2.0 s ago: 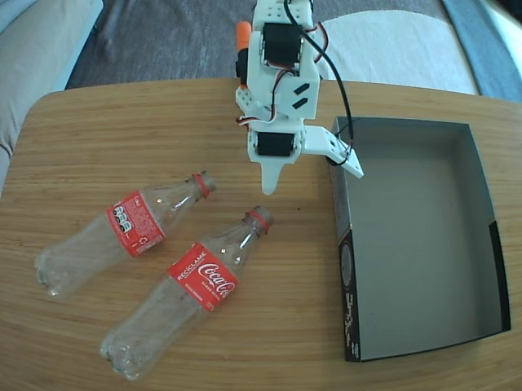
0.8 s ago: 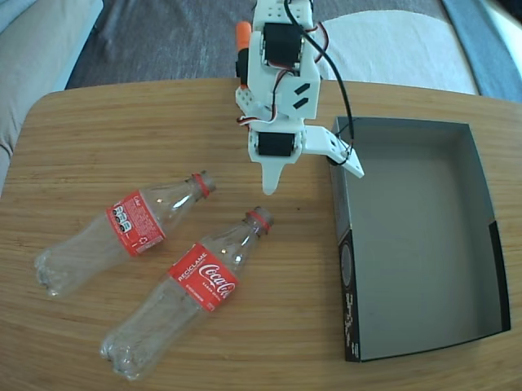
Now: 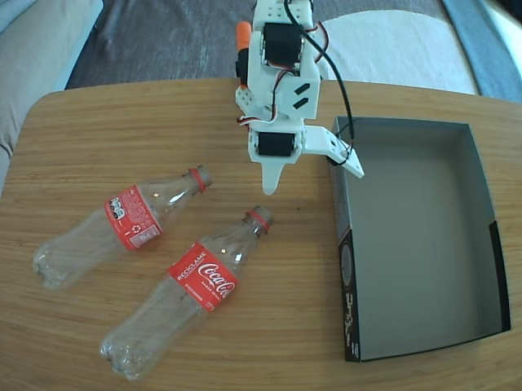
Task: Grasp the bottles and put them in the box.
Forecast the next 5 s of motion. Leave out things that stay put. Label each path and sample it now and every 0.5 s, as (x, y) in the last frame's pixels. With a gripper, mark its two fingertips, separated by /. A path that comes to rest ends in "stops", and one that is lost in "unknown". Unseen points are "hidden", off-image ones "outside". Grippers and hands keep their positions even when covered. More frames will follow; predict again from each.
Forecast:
gripper: (270, 190)/(270, 190) (270, 196)/(270, 196) (271, 182)/(271, 183) (272, 171)/(272, 171) (273, 164)/(273, 164) (271, 189)/(271, 189) (261, 213)/(261, 214) (230, 200)/(229, 200) (228, 200)/(228, 201) (224, 199)/(224, 200) (240, 202)/(240, 203)

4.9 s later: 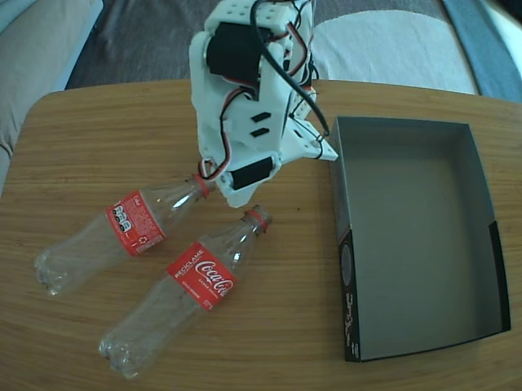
clear Coca-Cola bottle: (186, 293) (186, 293) (186, 293) (186, 293) (186, 293) (186, 293) (186, 293) (186, 293) (186, 293) (187, 295) (167, 292)
gripper: (232, 200)/(232, 200) (265, 209)/(284, 224) (253, 204)/(289, 240) (247, 203)/(288, 250) (244, 215)/(284, 260) (237, 208)/(270, 255) (232, 214)/(266, 254) (231, 214)/(267, 250) (238, 222)/(277, 256) (237, 230)/(275, 263) (231, 228)/(245, 242)

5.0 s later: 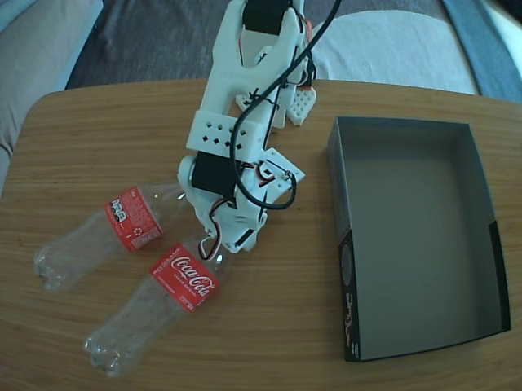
clear Coca-Cola bottle: (169, 292) (147, 292) (106, 289) (101, 292) (116, 290) (177, 306) (268, 314) (376, 298) (382, 287) (389, 277) (399, 270)
gripper: (231, 228)/(247, 245) (219, 230)/(231, 242) (199, 243)/(210, 258) (197, 245)/(208, 261) (222, 225)/(236, 240) (249, 205)/(269, 216) (296, 209)/(318, 216) (350, 200)/(373, 202) (358, 184)/(377, 184) (350, 180)/(369, 180) (354, 178)/(373, 178)

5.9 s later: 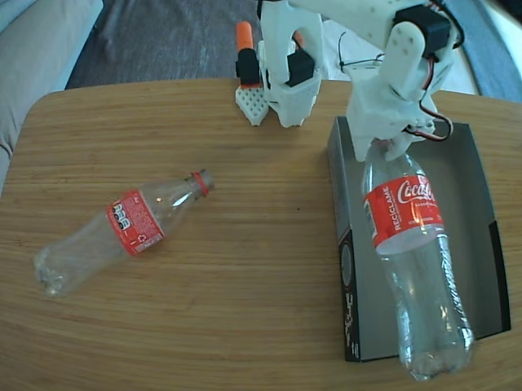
clear Coca-Cola bottle: (416, 259) (405, 244) (395, 230) (404, 218) (396, 218) (393, 218) (392, 219) (404, 223) (407, 228) (403, 234) (397, 239)
gripper: (363, 162)/(382, 161) (343, 146)/(362, 148) (351, 138)/(370, 140) (372, 127)/(390, 127) (373, 130)/(391, 133) (362, 130)/(379, 133) (356, 129)/(373, 132) (361, 134)/(378, 136) (376, 142)/(393, 144) (368, 145)/(384, 147) (369, 152)/(385, 155)

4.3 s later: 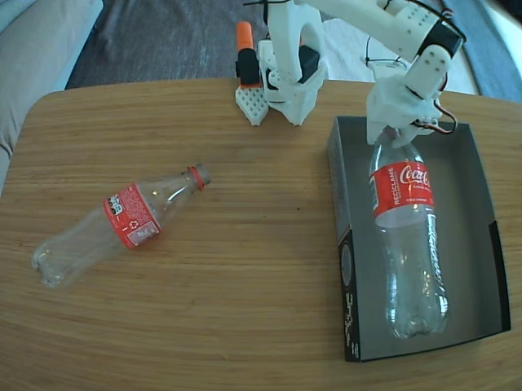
clear Coca-Cola bottle: (407, 231) (399, 237) (398, 240) (399, 243) (400, 245) (398, 245) (395, 244) stops
gripper: (372, 143)/(388, 144) (368, 150)/(383, 152) (369, 152)/(387, 155) (368, 153)/(389, 158) (386, 168)/(408, 173) (360, 190)/(397, 207) (334, 210)/(388, 241) (269, 222)/(316, 272) (169, 191)/(168, 248) (168, 144)/(153, 199) (177, 139)/(187, 192)

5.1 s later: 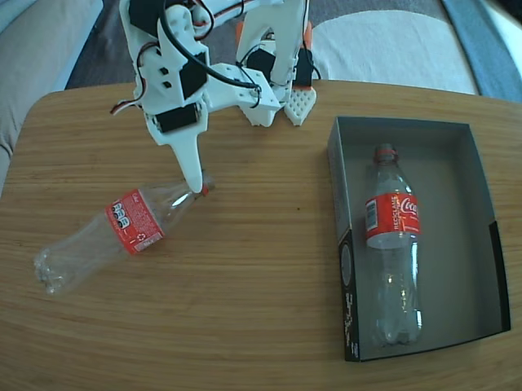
gripper: (181, 142)/(195, 192) (200, 148)/(221, 184) (185, 154)/(197, 193) (186, 169)/(199, 207) (210, 176)/(236, 209) (204, 170)/(228, 204) (193, 155)/(209, 191) (207, 151)/(232, 194) (211, 168)/(244, 215) (207, 174)/(238, 221) (190, 161)/(209, 212)

